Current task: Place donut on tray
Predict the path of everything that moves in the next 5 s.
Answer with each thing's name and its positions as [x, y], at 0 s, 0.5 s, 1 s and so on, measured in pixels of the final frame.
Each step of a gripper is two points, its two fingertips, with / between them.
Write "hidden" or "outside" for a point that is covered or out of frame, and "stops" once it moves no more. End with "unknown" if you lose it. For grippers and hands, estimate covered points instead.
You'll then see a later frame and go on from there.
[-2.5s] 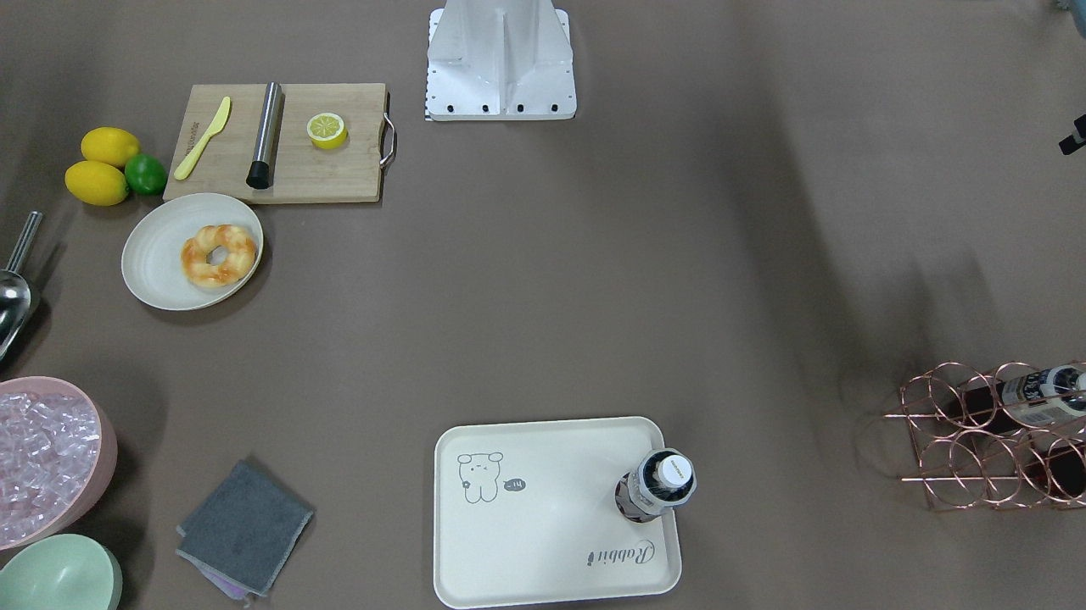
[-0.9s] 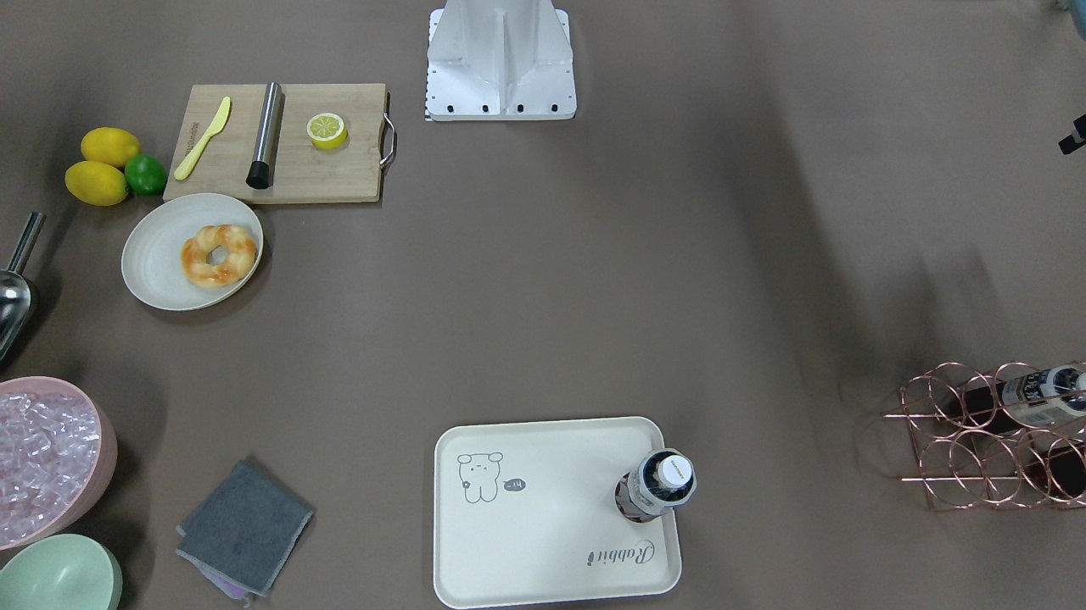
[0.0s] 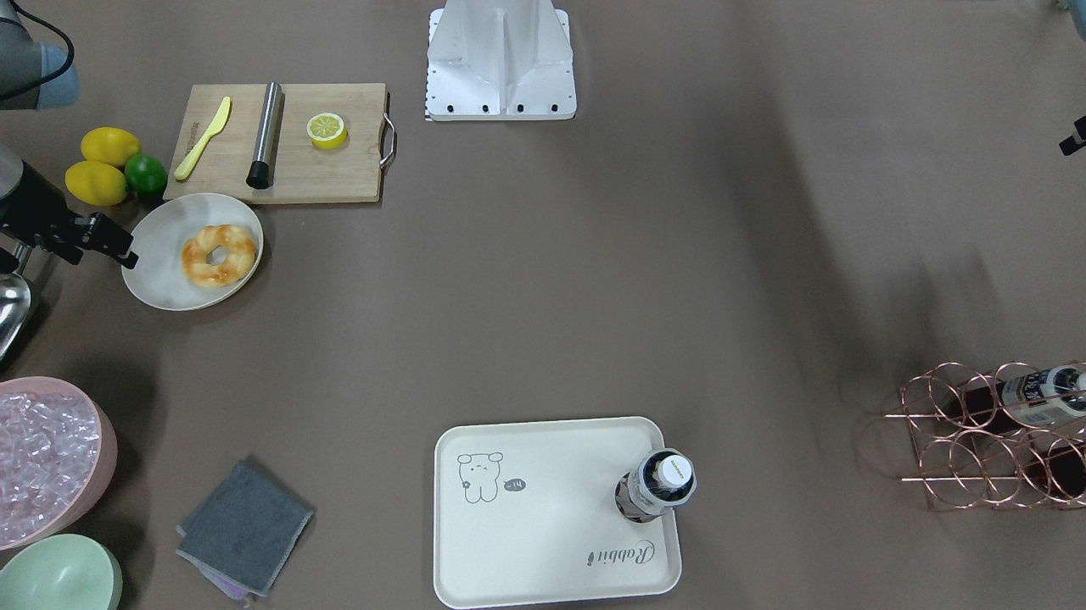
white plate: [192, 252] [192, 252] [192, 254] [191, 267] [191, 279] [216, 302] [323, 363] [430, 424] [508, 471] [524, 491] [536, 507]
golden donut: [219, 256] [219, 256] [219, 258] [217, 275] [215, 292] [238, 320] [341, 384] [444, 447] [517, 496] [532, 516] [543, 532]
black gripper: [134, 263]/[127, 266] [146, 274]/[137, 276] [155, 283]/[145, 284] [144, 280]/[137, 282] [134, 277]/[128, 280] [152, 285]/[149, 289] [266, 331]/[261, 334] [379, 376]/[373, 380] [463, 413]/[456, 416] [489, 432]/[482, 435] [510, 445]/[503, 447]

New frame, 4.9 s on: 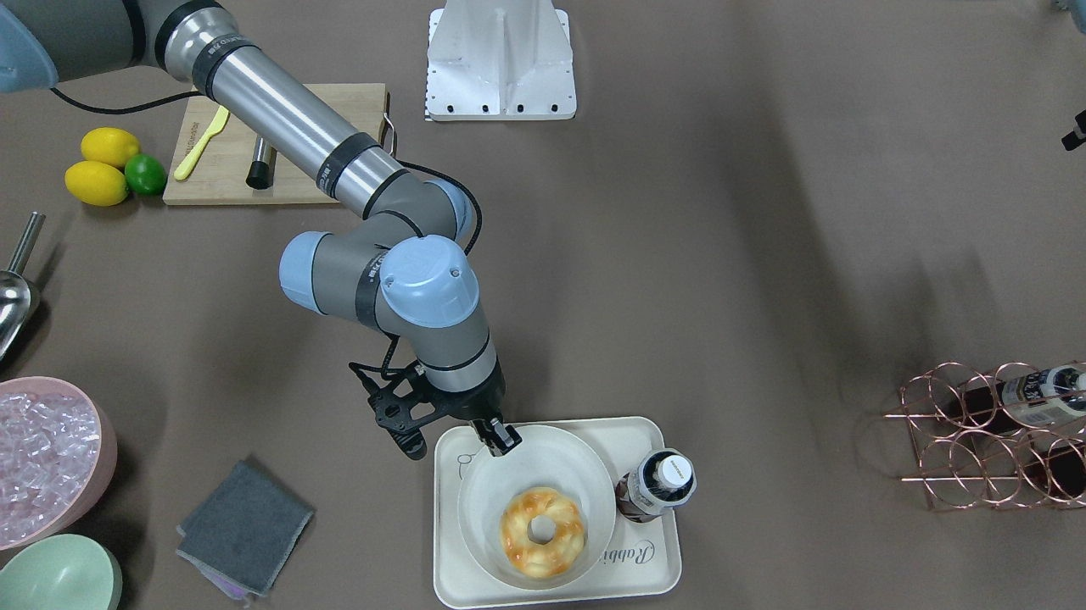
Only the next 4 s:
black gripper: [509, 447]/[502, 449] [514, 436]/[506, 439] [418, 393]/[411, 397] [258, 333]/[252, 338] [75, 269]/[68, 276] outside outside outside outside

